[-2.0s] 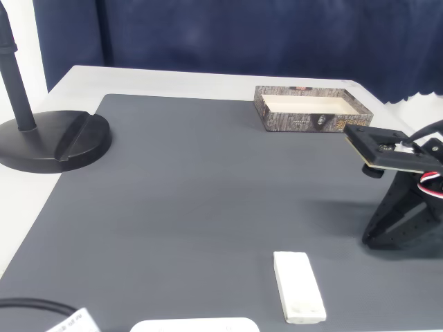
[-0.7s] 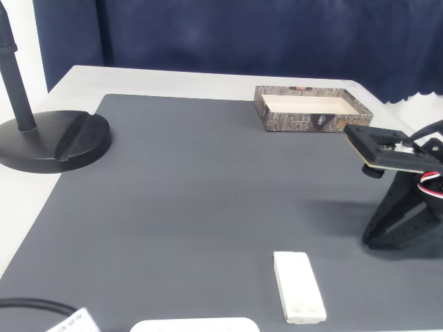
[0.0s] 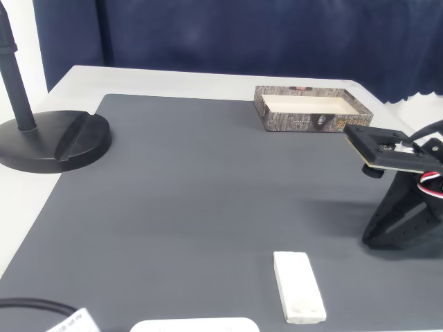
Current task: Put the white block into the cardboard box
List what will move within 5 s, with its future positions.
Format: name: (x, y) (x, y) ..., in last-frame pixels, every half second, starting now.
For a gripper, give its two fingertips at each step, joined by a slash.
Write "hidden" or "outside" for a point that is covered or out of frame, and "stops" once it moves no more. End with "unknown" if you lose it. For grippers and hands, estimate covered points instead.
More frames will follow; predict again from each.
black robot gripper: (364, 240)/(369, 245) (369, 243)/(374, 249) (375, 247)/(380, 252) (365, 251)/(370, 257) (334, 257)/(340, 263) (302, 264)/(309, 268) (297, 265)/(305, 268) (291, 266)/(300, 268) (285, 268)/(296, 268) (287, 268)/(322, 264) (288, 268)/(347, 259)

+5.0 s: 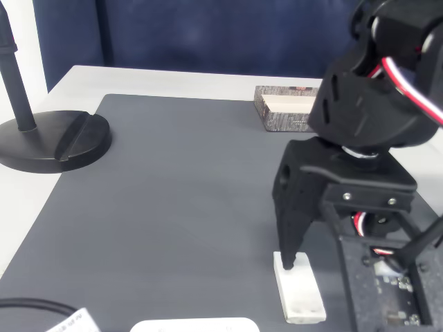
white block: (299, 287) (299, 287) (299, 288) (299, 289) (299, 290) (299, 290) hidden hidden hidden (324, 91) (323, 93)
black robot gripper: (288, 268)/(347, 259) (275, 275)/(337, 268) (268, 281)/(329, 276) (271, 283)/(324, 280) (274, 286)/(319, 285) (279, 273)/(320, 274) (288, 233)/(328, 236) (302, 181)/(326, 187) (315, 128)/(325, 137) (325, 87)/(324, 99) (325, 89)/(324, 101)

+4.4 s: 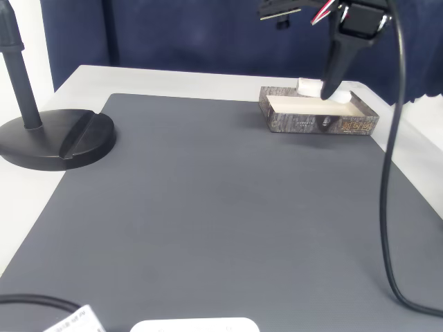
white block: (324, 91) (323, 93) (323, 95) (320, 99) (312, 103) (307, 106) (304, 109) stops
black robot gripper: (325, 86)/(324, 98) (325, 89)/(324, 100) (324, 91)/(324, 102) (321, 94)/(322, 105) (313, 98)/(314, 109) (308, 100)/(311, 111) (304, 100)/(310, 113) (311, 92)/(316, 103) (323, 79)/(327, 86) (336, 94)/(340, 101) (349, 122)/(353, 128)

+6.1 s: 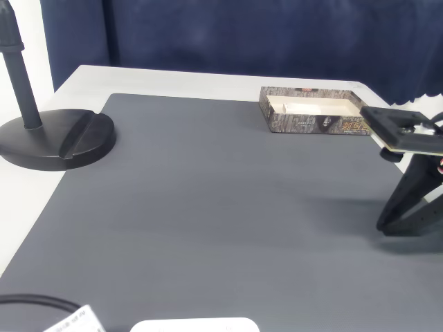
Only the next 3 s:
black robot gripper: (379, 227)/(384, 232) (375, 233)/(380, 238) (371, 238)/(377, 244) stops

